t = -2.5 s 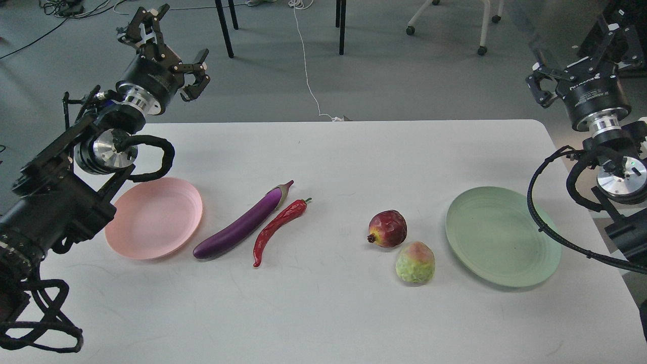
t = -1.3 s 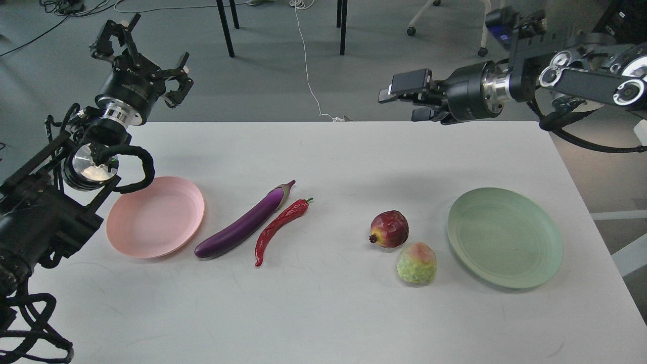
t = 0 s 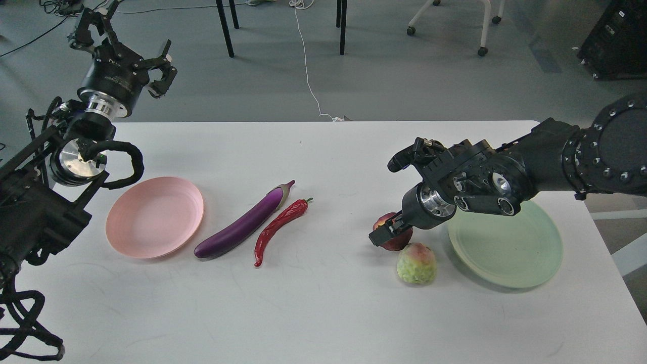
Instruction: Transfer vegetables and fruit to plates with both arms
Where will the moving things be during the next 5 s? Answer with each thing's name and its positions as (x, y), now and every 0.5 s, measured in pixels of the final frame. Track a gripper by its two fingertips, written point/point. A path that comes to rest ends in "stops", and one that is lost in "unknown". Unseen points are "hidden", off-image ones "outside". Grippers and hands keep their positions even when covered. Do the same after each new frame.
dark red pomegranate: (393, 232) (415, 193) (510, 211) (518, 206) (516, 199) (523, 221) (525, 226) (525, 220) stops
green-pink round fruit: (416, 263) (416, 263) (416, 263) (416, 263) (416, 263) (416, 264) (424, 252) (468, 230) (473, 232) stops
robot's left gripper: (118, 4)/(167, 39) (112, 4)/(162, 39) (112, 2)/(162, 38) (116, 1)/(166, 37) outside/(162, 36) outside/(151, 34) outside/(148, 33) outside/(151, 34) outside/(157, 37) (224, 15)/(234, 60) (291, 153)/(265, 147)
robot's right gripper: (376, 240)/(399, 225) (401, 196)/(420, 187) (497, 214)/(522, 204) (505, 212)/(539, 196) (422, 213)/(452, 194) (400, 263)/(425, 242) (412, 259)/(426, 247) (455, 224)/(473, 211) (465, 217)/(498, 201) (464, 53)/(487, 75) outside/(536, 45)

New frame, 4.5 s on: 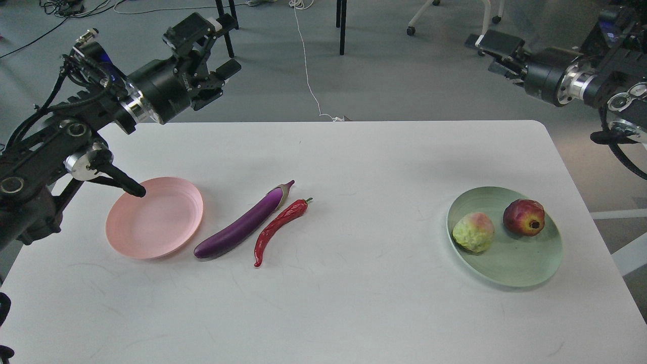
purple eggplant: (244, 223) (244, 223) (244, 223) (241, 219) (225, 186) (145, 205) (140, 216) (148, 221) stops
red chili pepper: (279, 226) (279, 226) (279, 226) (279, 226) (279, 226) (279, 226) (279, 226) (279, 226) (279, 226) (259, 213) (225, 189)
robot's left gripper: (237, 26)/(241, 67) (290, 165)/(264, 155) (263, 226)/(240, 200) (257, 219)/(251, 214) (234, 176)/(228, 173) (150, 199)/(125, 192) (164, 187)/(135, 178) (273, 210)/(257, 191) (277, 227)/(265, 213) (274, 227)/(270, 223) (253, 206)/(251, 204)
robot's right gripper: (468, 39)/(489, 65) (574, 2)/(540, 48) (588, 31)/(542, 71) (597, 52)/(548, 89) (597, 55)/(549, 91) (582, 59)/(534, 94) (596, 68)/(549, 102) (595, 72)/(549, 106) (593, 75)/(547, 108) stops

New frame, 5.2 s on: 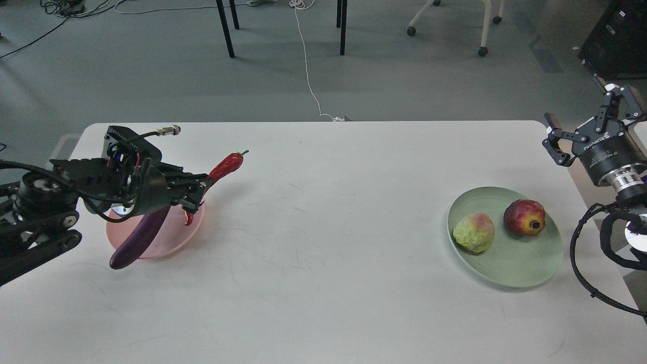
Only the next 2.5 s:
red chili pepper: (212, 181) (158, 189) (137, 206) (134, 213) stops
robot's left gripper: (208, 188)/(205, 186) (157, 200)/(153, 198) (142, 209)/(121, 200) (160, 166)/(125, 169) (146, 25)/(161, 71) (117, 2)/(160, 43)
robot's right gripper: (595, 79)/(550, 112) (590, 81)/(545, 114) (587, 89)/(543, 121) (587, 88)/(543, 120) (623, 41)/(569, 73) (609, 35)/(552, 62)

